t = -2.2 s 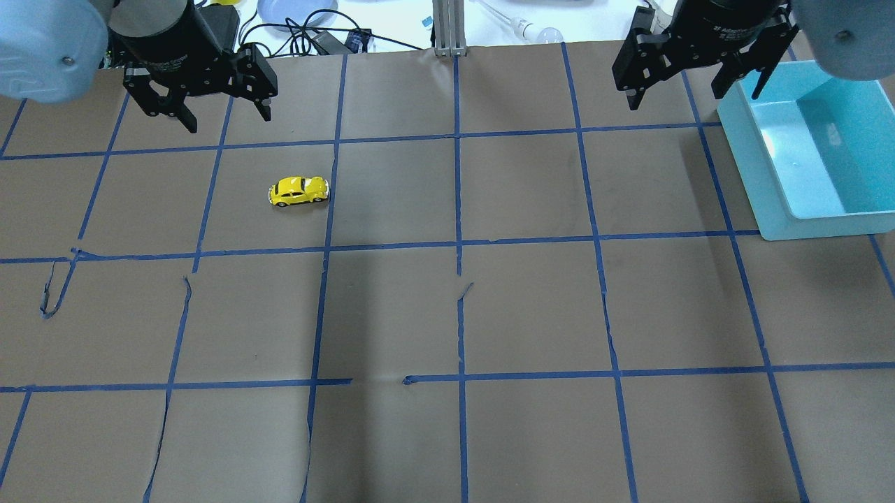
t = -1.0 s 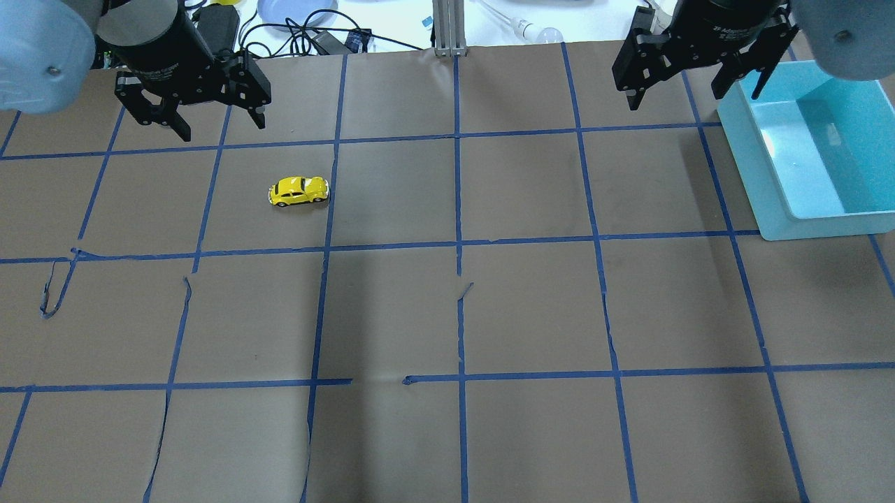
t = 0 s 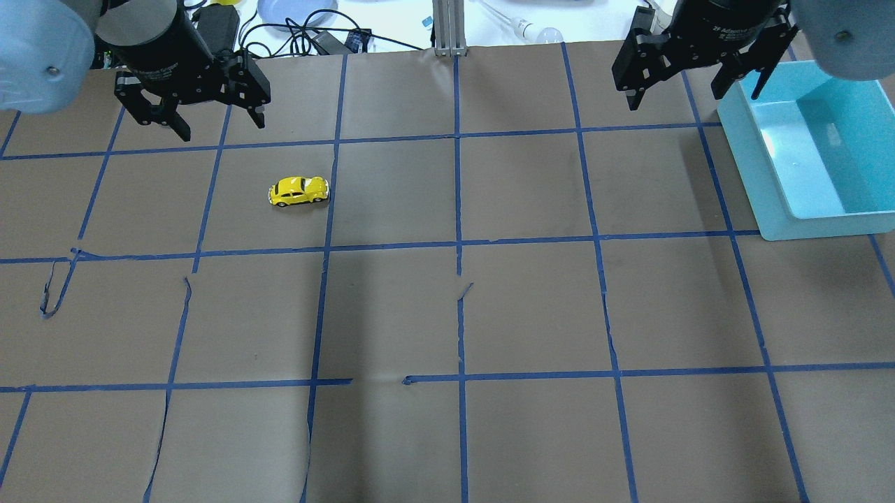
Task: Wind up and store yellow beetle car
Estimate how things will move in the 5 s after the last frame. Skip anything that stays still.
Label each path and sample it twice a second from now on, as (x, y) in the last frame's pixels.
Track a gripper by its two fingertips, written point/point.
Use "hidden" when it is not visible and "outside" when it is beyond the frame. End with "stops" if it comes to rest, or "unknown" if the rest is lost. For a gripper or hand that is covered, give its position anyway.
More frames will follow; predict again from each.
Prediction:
yellow beetle toy car: (299, 191) (299, 191) (299, 191) (299, 191) (299, 191) (299, 191) (301, 189) (303, 186) (304, 182) (329, 176) (345, 173)
robot's left gripper: (192, 136)/(259, 123) (192, 137)/(258, 124) (196, 132)/(261, 114) (213, 143)/(258, 101) (249, 171)/(264, 125) (273, 193)/(281, 151) (285, 204)/(289, 165) (290, 209)/(293, 172) (296, 194)/(297, 175) (320, 176)/(320, 156) (342, 183)/(343, 164)

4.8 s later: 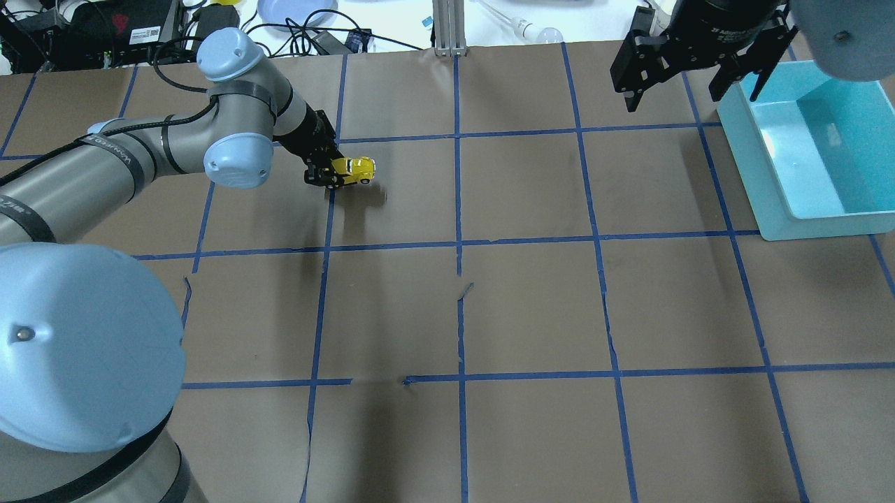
yellow beetle toy car: (347, 172) (343, 176) (317, 175) (289, 177) (254, 181) (220, 185) (340, 197) (502, 211) (722, 242) stops
robot's left gripper: (340, 181)/(340, 162) (338, 185)/(340, 166) (311, 184)/(312, 165) (281, 187)/(284, 168) (248, 191)/(252, 173) (210, 196)/(214, 178) (200, 202)/(207, 168) (194, 183)/(204, 141) (180, 134)/(216, 98) (125, 91)/(189, 70) (138, 80)/(210, 70)
robot's right gripper: (633, 105)/(710, 95) (633, 105)/(710, 96) (633, 106)/(710, 96) (632, 106)/(710, 96) (632, 106)/(710, 97) (632, 107)/(709, 97) (632, 107)/(709, 97) (632, 106)/(709, 97) (633, 107)/(710, 97) (637, 111)/(710, 98) (702, 137)/(749, 107)

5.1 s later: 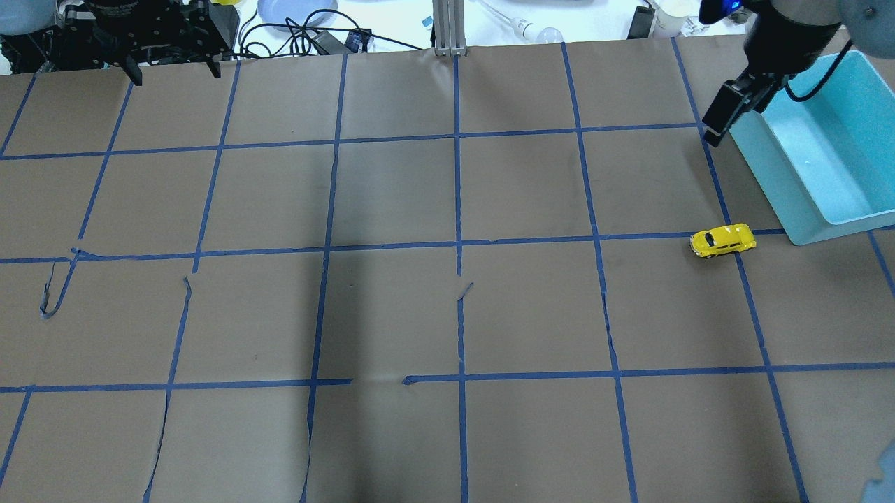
yellow beetle toy car: (723, 242) (723, 242) (723, 242) (723, 242) (742, 223) (786, 181) (830, 139) (841, 134) (825, 151) (818, 163) (818, 163)
robot's left gripper: (144, 83)/(216, 76) (158, 98)/(229, 101) (169, 109)/(238, 110) (193, 114)/(261, 112) (200, 119)/(268, 118) (200, 131)/(267, 129) (206, 146)/(272, 144) stops
robot's right gripper: (714, 142)/(755, 111) (743, 195)/(747, 156) (724, 239)/(715, 195) (727, 250)/(715, 214) (728, 252)/(719, 226) (748, 218)/(742, 197) (820, 137)/(811, 116) (856, 138)/(845, 119) (833, 157)/(821, 139) (853, 154)/(832, 117) (794, 139)/(800, 98)

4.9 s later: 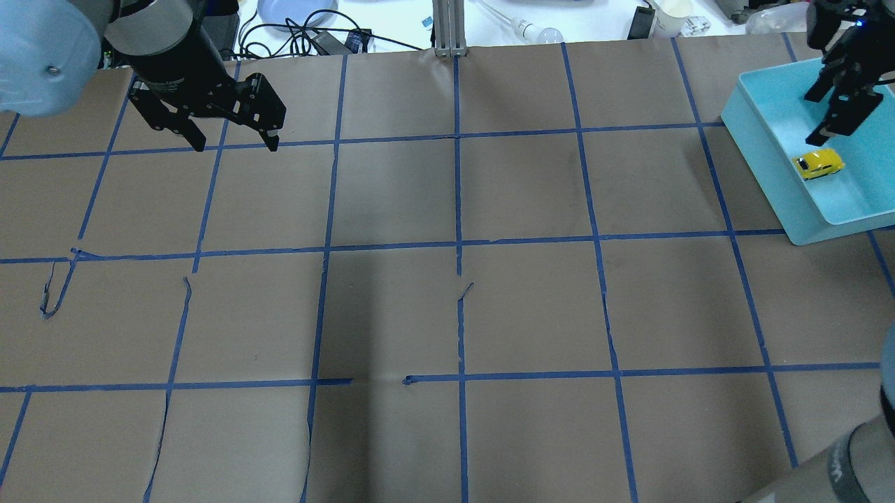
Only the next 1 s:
robot's right gripper: (811, 140)/(811, 99) (676, 123)/(727, 95) (579, 120)/(654, 118)

